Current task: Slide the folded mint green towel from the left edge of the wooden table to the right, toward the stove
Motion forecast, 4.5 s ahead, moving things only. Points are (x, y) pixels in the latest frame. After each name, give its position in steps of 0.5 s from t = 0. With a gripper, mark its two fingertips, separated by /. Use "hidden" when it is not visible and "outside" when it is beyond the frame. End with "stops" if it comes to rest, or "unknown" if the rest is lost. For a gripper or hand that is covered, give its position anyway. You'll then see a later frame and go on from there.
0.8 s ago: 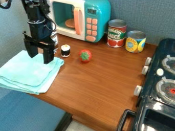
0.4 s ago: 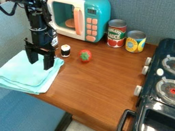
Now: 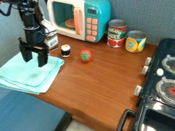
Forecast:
folded mint green towel: (28, 73) (29, 73) (30, 74) (46, 77) (65, 81) (76, 87) (80, 90) (82, 90) (79, 88) (79, 88)
black robot gripper: (28, 61)/(41, 66) (26, 64)/(40, 69) (25, 67)/(39, 72) (41, 70)/(54, 76) (59, 74)/(72, 79) (70, 79)/(83, 85) (74, 81)/(87, 86) (75, 81)/(88, 85) (67, 76)/(83, 82) (49, 61)/(65, 64)

